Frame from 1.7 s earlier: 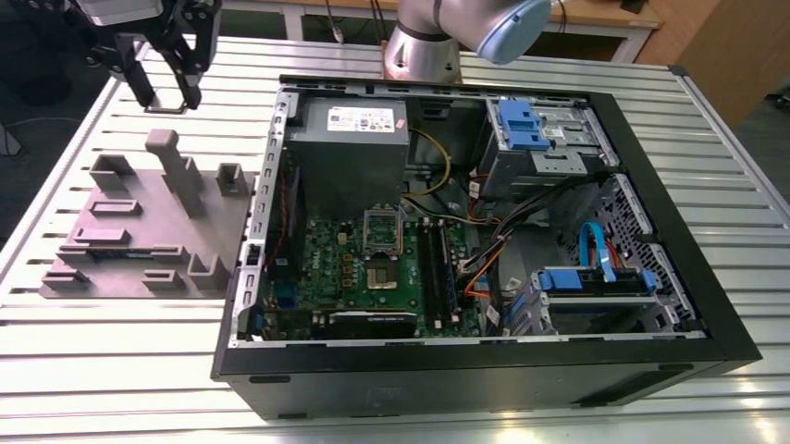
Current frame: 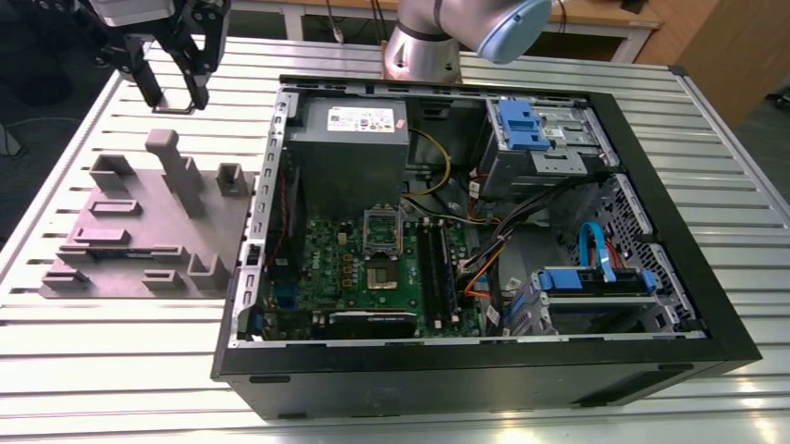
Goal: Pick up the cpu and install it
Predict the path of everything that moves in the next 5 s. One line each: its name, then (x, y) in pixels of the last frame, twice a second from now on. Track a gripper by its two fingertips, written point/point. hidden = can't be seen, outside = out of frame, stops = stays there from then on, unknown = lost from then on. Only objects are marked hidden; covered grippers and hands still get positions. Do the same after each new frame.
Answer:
square silver CPU: (174, 102) (177, 102) (179, 102) (181, 102) (184, 102) (187, 102) (189, 102) (192, 102) (194, 102) stops
gripper: (201, 111)/(161, 110) (204, 111)/(163, 110) (206, 111)/(165, 110) (208, 111)/(168, 110) (210, 111)/(170, 110) (213, 111)/(173, 110) (215, 112)/(175, 110) (218, 112)/(178, 110) (221, 112)/(181, 110) stops

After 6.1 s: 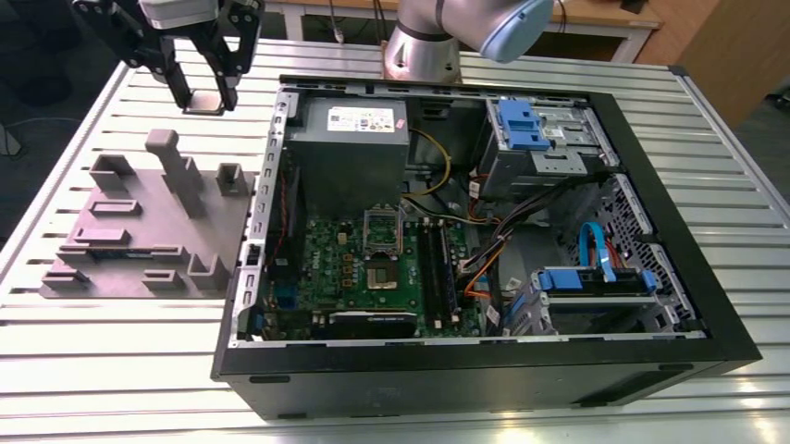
square silver CPU: (205, 102) (207, 103) (210, 103) (212, 104) (214, 104) (216, 104) (217, 104) (219, 104) stops
gripper: (230, 112)/(190, 111) (233, 112)/(193, 111) (235, 112)/(195, 111) (237, 112)/(197, 111) (240, 112)/(200, 111) (242, 112)/(202, 111) (243, 112)/(203, 111) stops

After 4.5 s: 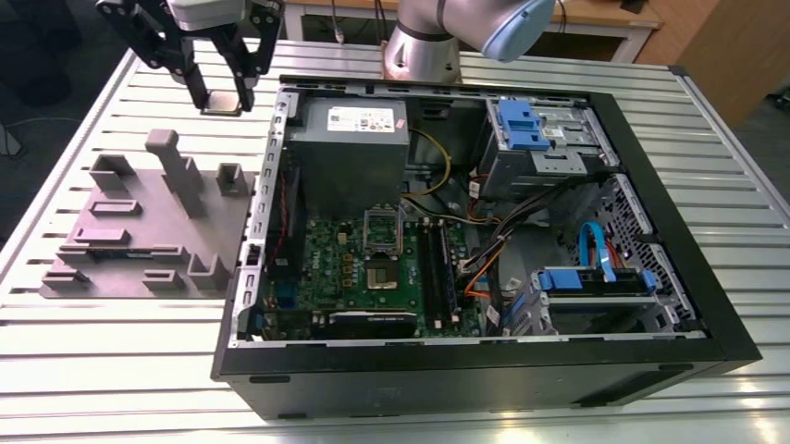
square silver CPU: (222, 104) (224, 104) (225, 104) (227, 104) (229, 104) (230, 104) (232, 104) (234, 104) stops
gripper: (248, 112)/(208, 111) (249, 112)/(210, 111) (251, 112)/(211, 111) (252, 112)/(213, 111) (254, 112)/(214, 111) (256, 112)/(216, 111) (258, 112)/(218, 111) (260, 112)/(220, 111) stops

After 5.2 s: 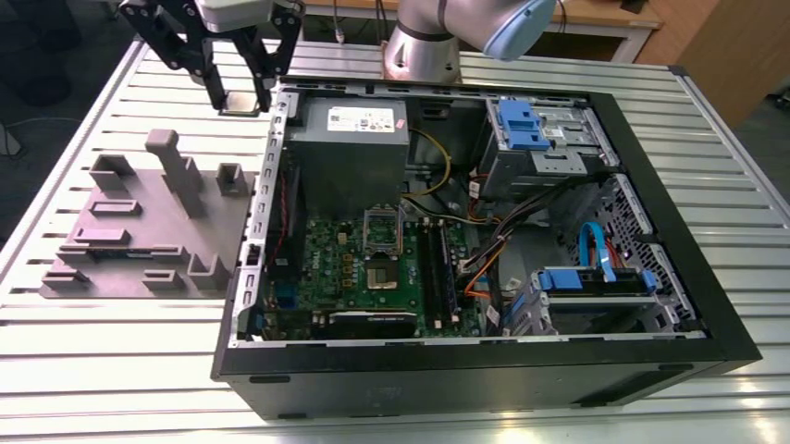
square silver CPU: (241, 104) (242, 104) (243, 104) (245, 104) (248, 104) (250, 104) (252, 104) (254, 104) stops
gripper: (265, 112)/(225, 111) (266, 113)/(227, 111) (268, 113)/(229, 111) (270, 113)/(231, 111) (273, 113)/(234, 111) (275, 113)/(236, 111) (277, 113)/(238, 112) (279, 113)/(240, 112) stops

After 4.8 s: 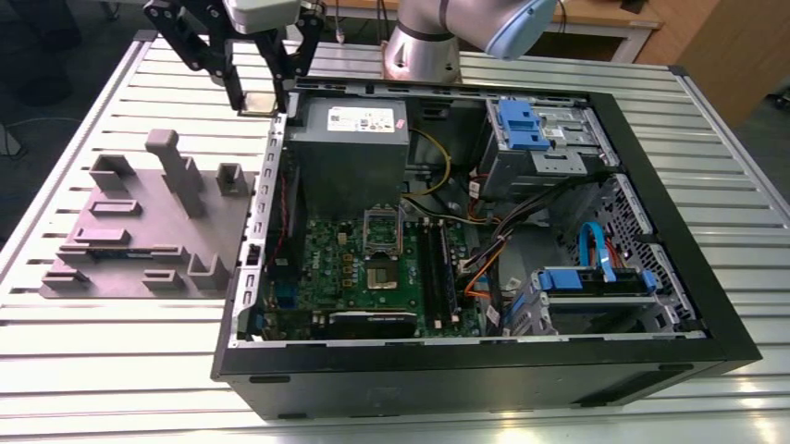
square silver CPU: (259, 104) (261, 104) (263, 105) (265, 105) (266, 105) (268, 105) (270, 105) (272, 105) (274, 105) stops
gripper: (283, 113)/(244, 112) (285, 113)/(245, 112) (287, 113)/(247, 112) (288, 113)/(249, 112) (290, 113)/(251, 112) (292, 113)/(253, 112) (293, 113)/(254, 112) (295, 113)/(256, 112) (297, 113)/(258, 112) (300, 113)/(261, 112) (304, 113)/(265, 112)

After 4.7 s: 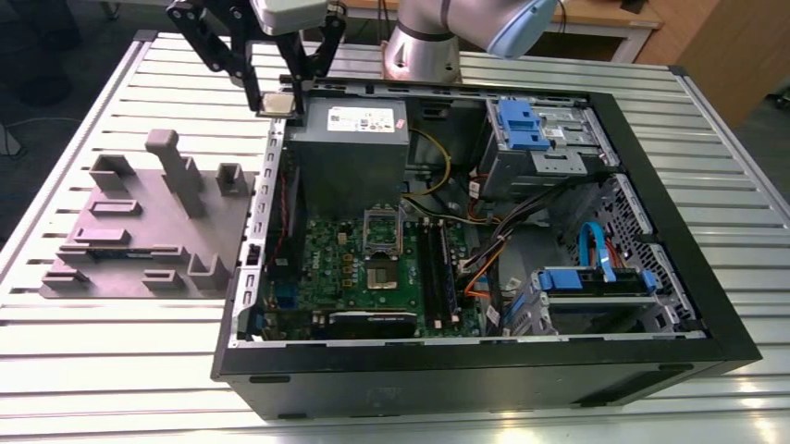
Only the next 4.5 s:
square silver CPU: (278, 105) (282, 105) (285, 105) (288, 105) (289, 105) (290, 105) (292, 105) stops
gripper: (301, 113)/(262, 112) (305, 113)/(266, 112) (308, 113)/(269, 112) (310, 113)/(271, 112) (312, 113)/(273, 112) (313, 113)/(274, 112) stops

